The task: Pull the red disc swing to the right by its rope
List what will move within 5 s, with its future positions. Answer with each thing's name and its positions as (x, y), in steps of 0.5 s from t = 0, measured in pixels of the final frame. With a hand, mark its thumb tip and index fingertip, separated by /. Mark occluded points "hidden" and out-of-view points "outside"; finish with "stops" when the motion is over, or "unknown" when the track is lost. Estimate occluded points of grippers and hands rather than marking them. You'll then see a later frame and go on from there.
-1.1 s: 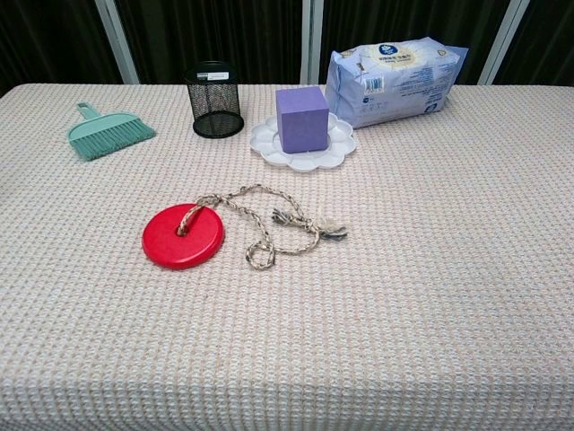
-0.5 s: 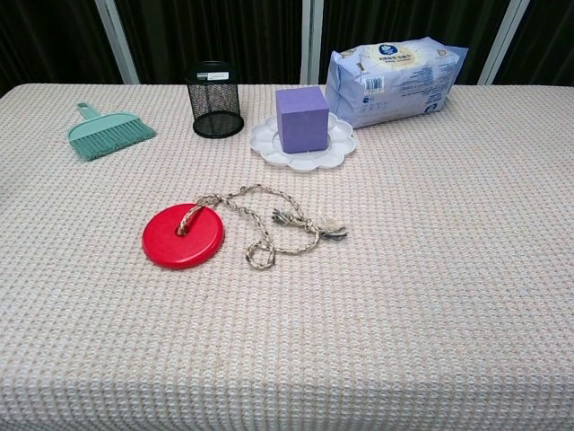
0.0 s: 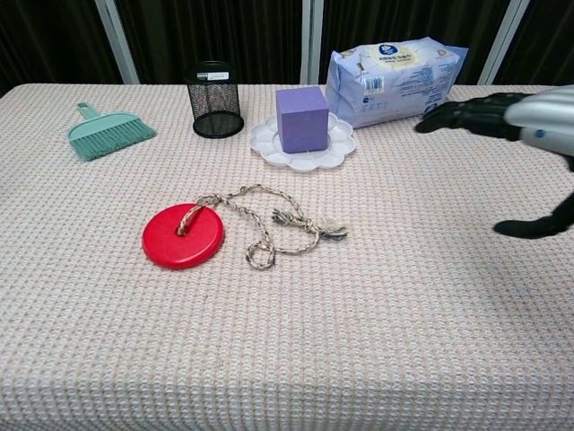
red disc swing: (183, 236) (183, 236) (183, 236) (183, 236) (183, 236) (183, 236) (183, 236) (183, 236) (187, 235) (224, 229) (331, 224)
braided beige rope: (265, 223) (265, 223) (265, 223) (265, 223) (265, 223) (266, 224) (269, 226) (271, 229) (278, 222) (325, 198) (433, 190)
five-fingered robot hand: (495, 228)/(416, 128) (371, 240)/(294, 161) (342, 257)/(274, 189) (335, 258)/(272, 193) (326, 256)/(271, 201) (329, 250)/(291, 221) (333, 244)/(313, 231) (326, 237)/(316, 232) (331, 219)/(328, 217) (376, 180)/(372, 177) (465, 163)/(460, 160)

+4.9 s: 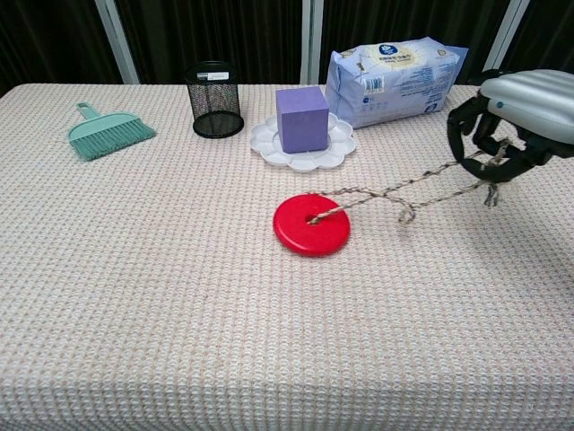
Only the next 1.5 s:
red disc swing: (311, 224) (411, 223) (474, 223) (494, 223)
braided beige rope: (414, 189) (509, 191) (557, 194) (569, 198)

